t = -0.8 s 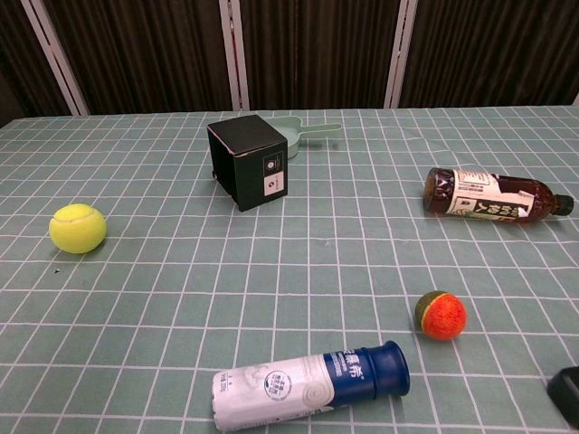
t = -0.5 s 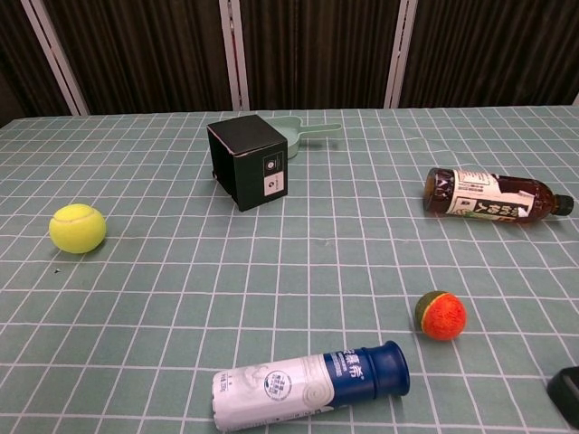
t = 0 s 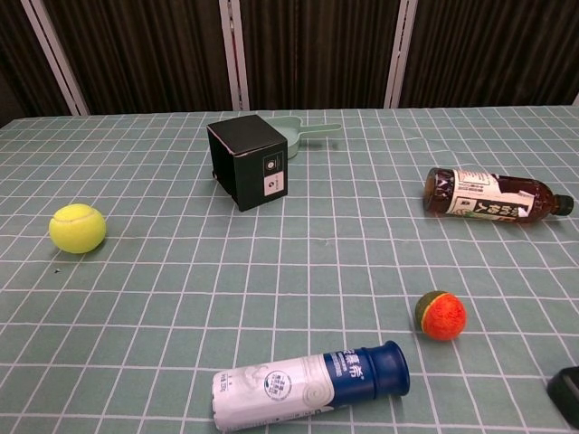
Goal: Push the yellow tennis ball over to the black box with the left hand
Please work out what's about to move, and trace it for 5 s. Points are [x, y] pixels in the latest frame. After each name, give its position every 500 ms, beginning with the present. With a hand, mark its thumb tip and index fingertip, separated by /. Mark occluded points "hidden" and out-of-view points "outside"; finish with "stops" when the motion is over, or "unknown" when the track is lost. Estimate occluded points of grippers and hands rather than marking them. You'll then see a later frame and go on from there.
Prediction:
yellow tennis ball: [78, 228] [78, 228] [78, 228] [89, 223] [99, 219] [103, 215] [104, 214] [110, 212] [123, 205] [136, 197] [143, 193]
left robot hand: outside outside [7, 273]/[2, 278] [32, 272]/[32, 272] [51, 269]/[56, 266] [58, 264]/[64, 260] [54, 261]/[57, 258] [58, 256]/[60, 254] [77, 250]/[81, 245] [92, 246]/[97, 237] [101, 240]/[106, 231]

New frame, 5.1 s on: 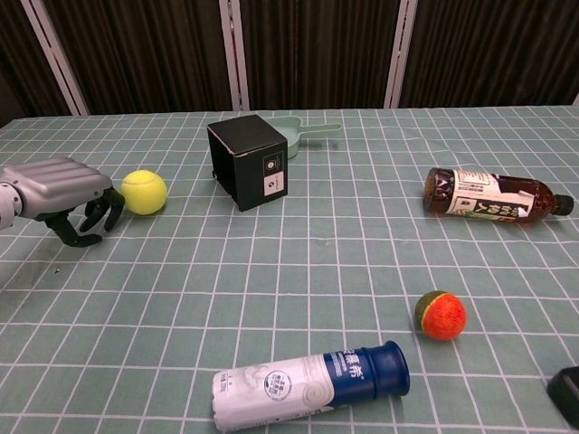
yellow tennis ball: [144, 192] [142, 193] [174, 186] [188, 185] [205, 188] [218, 191] [227, 192] [231, 190] [237, 178] [251, 168] [252, 167]
left robot hand: [102, 238]/[108, 229] [87, 228]/[92, 219] [118, 228]/[122, 220] [143, 222]/[153, 211] [160, 223]/[174, 209] [170, 229]/[186, 214] [188, 233]/[201, 220] [198, 233]/[215, 217] [206, 232]/[235, 206] [210, 230]/[247, 196] [205, 242]/[244, 196]

